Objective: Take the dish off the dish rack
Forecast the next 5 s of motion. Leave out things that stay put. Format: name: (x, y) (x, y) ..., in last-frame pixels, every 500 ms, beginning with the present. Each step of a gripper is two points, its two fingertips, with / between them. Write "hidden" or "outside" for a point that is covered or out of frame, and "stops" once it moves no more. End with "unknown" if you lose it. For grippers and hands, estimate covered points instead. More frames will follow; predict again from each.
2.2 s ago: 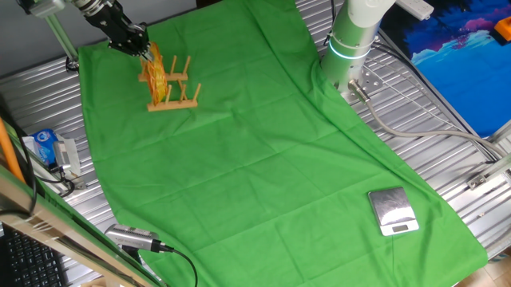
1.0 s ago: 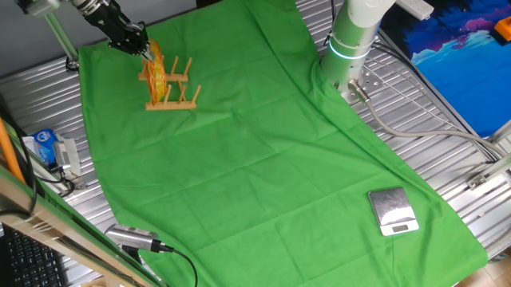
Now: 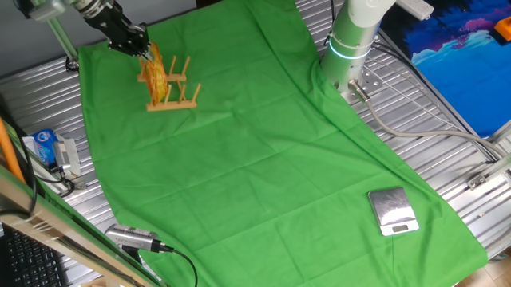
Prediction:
wooden dish rack: (168, 86) (171, 85) (173, 84) (174, 84) (176, 84) stops

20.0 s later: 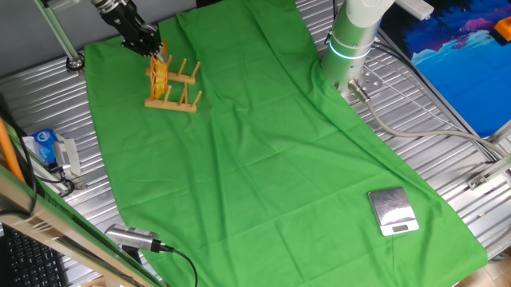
orange woven dish: (159, 70) (159, 69) (158, 68) (158, 66) (158, 65) (158, 64) (157, 63) stops
gripper: (164, 62)/(163, 62) (164, 61)/(162, 61) (164, 60)/(162, 61) (163, 57)/(162, 58) (164, 56)/(162, 56) stops

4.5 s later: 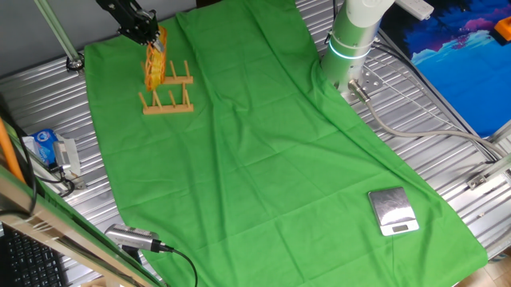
orange woven dish: (156, 59) (154, 60) (152, 66) (149, 73) (144, 77) (141, 81) (142, 81) (143, 81) (145, 83) (148, 88) (156, 96)
gripper: (162, 52)/(160, 52) (161, 53)/(160, 54) (159, 60)/(158, 60) (155, 70)/(154, 70) (150, 78)/(149, 78) (144, 83)/(143, 83) (147, 82)/(145, 82) (149, 79)/(148, 79) (149, 79)/(148, 79) (152, 80)/(150, 80) (166, 91)/(164, 91)

